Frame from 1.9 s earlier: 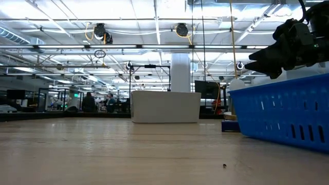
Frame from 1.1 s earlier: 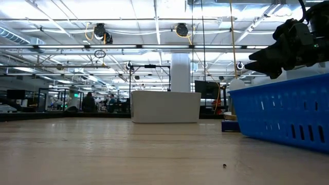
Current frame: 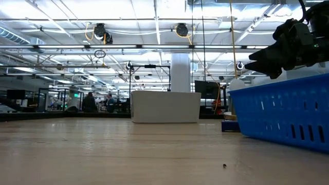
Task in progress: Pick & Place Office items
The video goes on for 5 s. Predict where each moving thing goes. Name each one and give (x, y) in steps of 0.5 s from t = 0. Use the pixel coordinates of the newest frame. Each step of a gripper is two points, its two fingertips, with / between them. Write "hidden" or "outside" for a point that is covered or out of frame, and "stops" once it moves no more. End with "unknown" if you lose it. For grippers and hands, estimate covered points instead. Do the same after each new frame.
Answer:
small gray and white box: hidden hidden hidden hidden hidden (65, 8) (167, 6) (172, 32) (160, 53) hidden hidden
robot's left gripper: outside outside outside outside outside (100, 17)/outside (181, 9)/outside (180, 39)/(185, 33) (164, 62)/(168, 59) (163, 89)/(167, 87) (164, 101)/(168, 100)

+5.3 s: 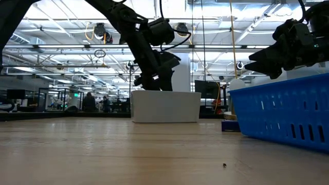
robot's left gripper: (164, 100)/(173, 98) (173, 83)/(182, 76) (173, 39)/(179, 28) (175, 35)/(183, 20) (176, 31)/(185, 16) (177, 29)/(186, 14) (176, 29)/(186, 14) (175, 33)/(184, 18) (174, 34)/(183, 20) stops
robot's right gripper: (253, 64)/(249, 71) (253, 64)/(250, 71) (253, 66)/(249, 69) (250, 30)/(246, 46) (259, 4)/(250, 23) (255, 4)/(246, 22) (241, 51)/(239, 60) (255, 81)/(251, 80) (255, 82)/(252, 81) (256, 86)/(248, 85) (266, 97)/(248, 93)

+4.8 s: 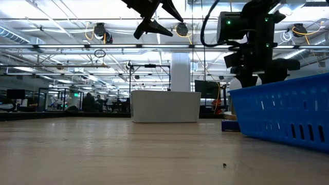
robot's right gripper: (265, 94)/(250, 92) (261, 97)/(241, 92) (258, 101)/(238, 95) (273, 110)/(250, 104) (278, 109)/(254, 108) (274, 108)/(252, 108) (278, 114)/(256, 113) (275, 115)/(259, 113) (273, 115)/(264, 114) (272, 111)/(266, 111) (251, 76)/(248, 78)

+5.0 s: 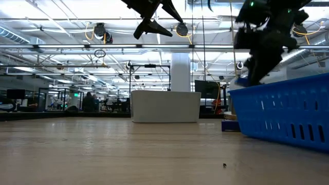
blue box with hang tab: (248, 85) (233, 37) (247, 6) (268, 9) (282, 41) (287, 79) hidden hidden hidden hidden hidden
robot's left gripper: (173, 35)/(182, 22) (173, 35)/(182, 21) (173, 35)/(183, 21) (174, 33)/(183, 19) (176, 30)/(185, 14) stops
robot's right gripper: (251, 76)/(248, 78) (236, 32)/(233, 37) outside/(238, 8) outside/(266, 6) (302, 45)/(280, 56) (302, 80)/(284, 88) (291, 63)/(273, 76) (298, 58)/(268, 78) (276, 13)/(251, 37) (285, 3)/(259, 22) outside/(269, 2)

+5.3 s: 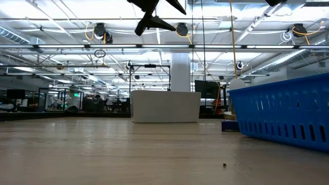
robot's left gripper: (177, 29)/(186, 13) (179, 24)/(188, 7) (181, 21)/(190, 2) stops

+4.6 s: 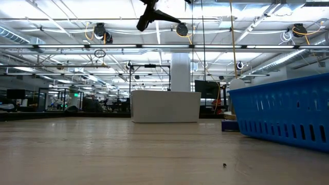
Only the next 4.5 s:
small red box: hidden hidden hidden hidden hidden hidden (200, 8) (188, 18) (174, 33) (166, 54)
robot's left gripper: (181, 21)/(190, 2) (181, 21)/(190, 2) (181, 21)/(190, 2) (181, 21)/(190, 2) (181, 21)/(190, 2) (189, 3)/outside (175, 1)/outside outside outside outside
robot's right gripper: outside outside outside outside outside outside (200, 12)/(200, 17) (188, 18)/(189, 22) (172, 32)/(173, 36) (168, 51)/(169, 55)

